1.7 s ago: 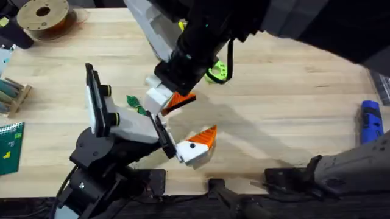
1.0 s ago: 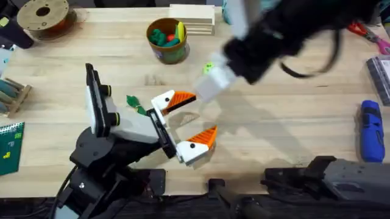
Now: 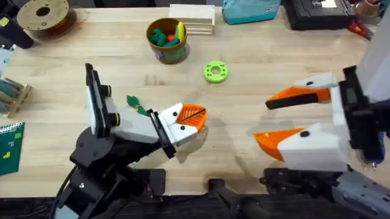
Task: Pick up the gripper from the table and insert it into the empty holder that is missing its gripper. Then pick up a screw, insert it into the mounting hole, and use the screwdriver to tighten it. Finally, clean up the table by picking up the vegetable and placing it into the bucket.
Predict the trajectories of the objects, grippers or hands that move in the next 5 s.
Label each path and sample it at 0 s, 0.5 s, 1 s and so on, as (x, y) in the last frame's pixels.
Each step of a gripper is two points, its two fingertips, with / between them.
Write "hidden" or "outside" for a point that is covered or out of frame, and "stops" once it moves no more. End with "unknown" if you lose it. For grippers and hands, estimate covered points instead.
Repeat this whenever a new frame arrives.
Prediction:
blue electric screwdriver: (372, 132) (372, 132) (372, 132) (372, 132) (372, 132) (372, 132) (371, 132) (369, 125) (370, 94) (361, 64) (305, 37)
right gripper: (266, 105)/(253, 134) (260, 99)/(242, 121) (290, 77)/(282, 91) (351, 72)/(341, 85) (375, 98)/(359, 108) (383, 118)/(358, 120) (385, 123)/(350, 120) (380, 115)/(358, 108) (386, 74)/(370, 68) (381, 36)/(369, 31) (335, 7)/(321, 4)

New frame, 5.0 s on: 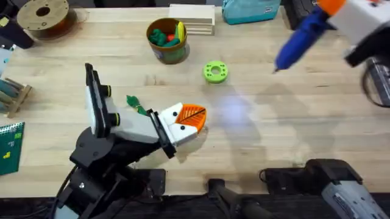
blue electric screwdriver: (305, 37) (230, 43) (191, 50) (183, 53) (181, 55) (180, 55) (180, 55) (186, 38) (235, 30) (253, 38) hidden
right gripper: (335, 7)/(321, 4) (257, 5)/(233, 16) (205, 18)/(180, 41) (193, 25)/(169, 48) (188, 29)/(167, 51) (186, 30)/(166, 52) (186, 30)/(166, 52) (200, 6)/(179, 13) (245, 7)/(227, 18) (258, 34)/(251, 47) (253, 50)/(250, 69)

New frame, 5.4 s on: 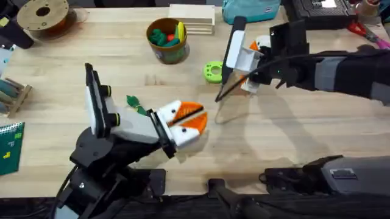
green toy vegetable: (138, 108) (138, 108) (138, 108) (138, 108) (138, 108) (138, 108) (139, 111) (140, 114) (149, 45) (165, 35) (168, 30)
left gripper: (203, 107)/(207, 113) (169, 92)/(190, 98) (135, 76)/(174, 83) (130, 93)/(167, 89) (125, 110)/(160, 94) (123, 123)/(154, 99) (130, 118)/(149, 104) (138, 114)/(145, 108) (146, 44)/(153, 38) (163, 33)/(169, 28) (157, 34)/(175, 22)
right gripper: (253, 45)/(241, 81) (255, 43)/(243, 78) (257, 40)/(245, 74) stops

